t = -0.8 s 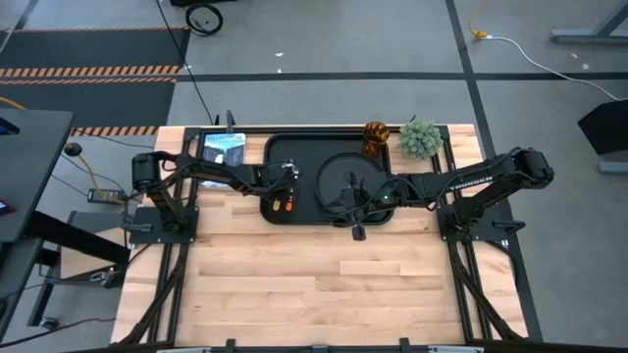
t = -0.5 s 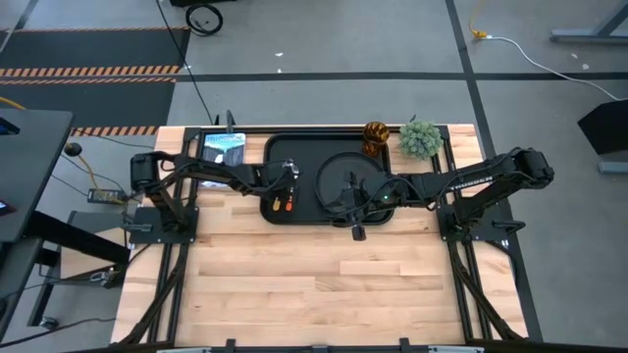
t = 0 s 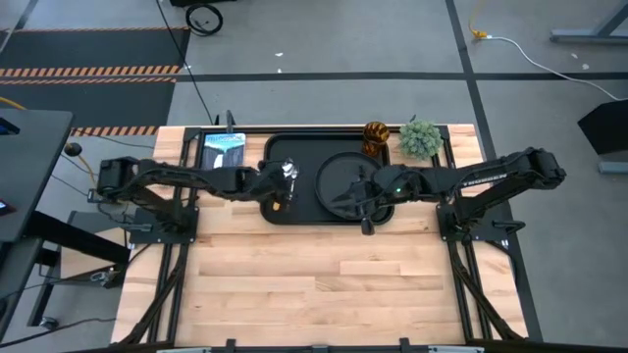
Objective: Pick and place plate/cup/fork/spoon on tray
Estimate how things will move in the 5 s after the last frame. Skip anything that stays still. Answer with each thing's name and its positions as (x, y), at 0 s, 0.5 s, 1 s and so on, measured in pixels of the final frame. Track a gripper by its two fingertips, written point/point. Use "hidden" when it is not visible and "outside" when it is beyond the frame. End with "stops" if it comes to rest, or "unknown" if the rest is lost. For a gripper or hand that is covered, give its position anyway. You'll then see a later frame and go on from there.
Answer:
robot's left gripper: (283, 187)/(289, 191) (295, 197)/(298, 205) (300, 203)/(300, 212) (297, 203)/(297, 212) (287, 208)/(286, 217) (274, 217)/(273, 224) (249, 220)/(248, 224) (244, 218)/(243, 223) (237, 224)/(235, 228) (239, 232)/(238, 236) (238, 231)/(236, 235)
robot's right gripper: (332, 209)/(332, 203) (339, 208)/(339, 202) (362, 193)/(362, 188) (377, 181)/(377, 176) (382, 174)/(383, 170) (385, 164)/(386, 160) stops

